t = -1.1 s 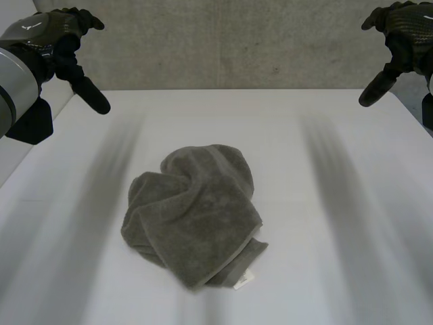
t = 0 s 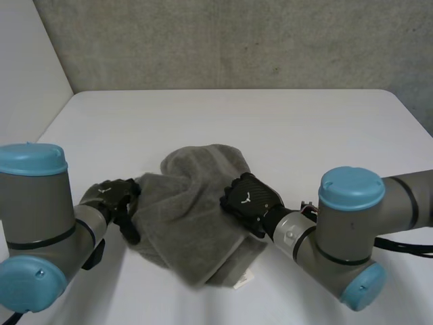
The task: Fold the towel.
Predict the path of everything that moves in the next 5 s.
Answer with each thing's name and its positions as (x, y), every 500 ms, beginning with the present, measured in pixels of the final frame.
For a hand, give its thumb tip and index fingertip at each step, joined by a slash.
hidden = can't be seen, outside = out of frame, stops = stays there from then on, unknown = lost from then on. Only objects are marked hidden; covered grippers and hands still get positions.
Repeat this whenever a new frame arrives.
gray towel: (196, 213) (208, 135) (213, 178) (213, 193) (213, 192) (214, 191) (199, 176) (170, 163) (154, 153) (196, 140) (226, 150)
left robot hand: (136, 241)/(137, 192) (128, 107)/(141, 78) (158, 135)/(168, 117) (172, 188)/(182, 161) (179, 238)/(192, 196) (166, 231)/(176, 199) (99, 138)/(107, 119) (39, 86)/(46, 66) (3, 68)/(8, 49) (16, 66)/(23, 51) (82, 150)/(91, 141)
right robot hand: (259, 235)/(224, 205) (305, 85)/(286, 61) (290, 136)/(273, 119) (293, 186)/(272, 156) (305, 224)/(278, 176) (315, 231)/(286, 176) (277, 195)/(252, 138) (261, 172)/(245, 132) (285, 144)/(279, 128) (323, 79)/(311, 60) (340, 152)/(321, 140)

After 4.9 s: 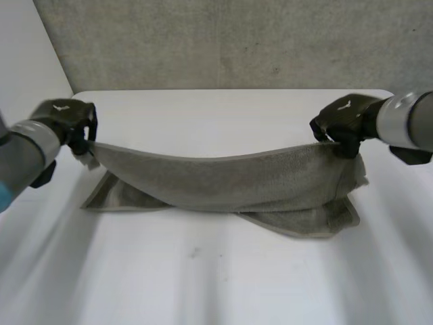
gray towel: (231, 186) (206, 10) (229, 148) (235, 157) (238, 163) (231, 146) (224, 123) (217, 97) (224, 127) (235, 177) (238, 190)
left robot hand: (82, 150)/(91, 141) outside (127, 168)/(139, 152) (97, 165)/(105, 154) (95, 169)/(105, 156) (52, 103)/(61, 89) (53, 83)/(62, 70) (83, 95)/(92, 84) (91, 153)/(101, 139) (93, 174)/(105, 158) (117, 161)/(133, 129)
right robot hand: (340, 152)/(321, 140) outside (304, 194)/(288, 178) (343, 211)/(328, 194) (349, 218)/(337, 198) (404, 111)/(391, 92) (403, 81)/(389, 62) (363, 101)/(349, 85) (365, 149)/(349, 132) (379, 178)/(360, 162) (370, 179)/(349, 152)

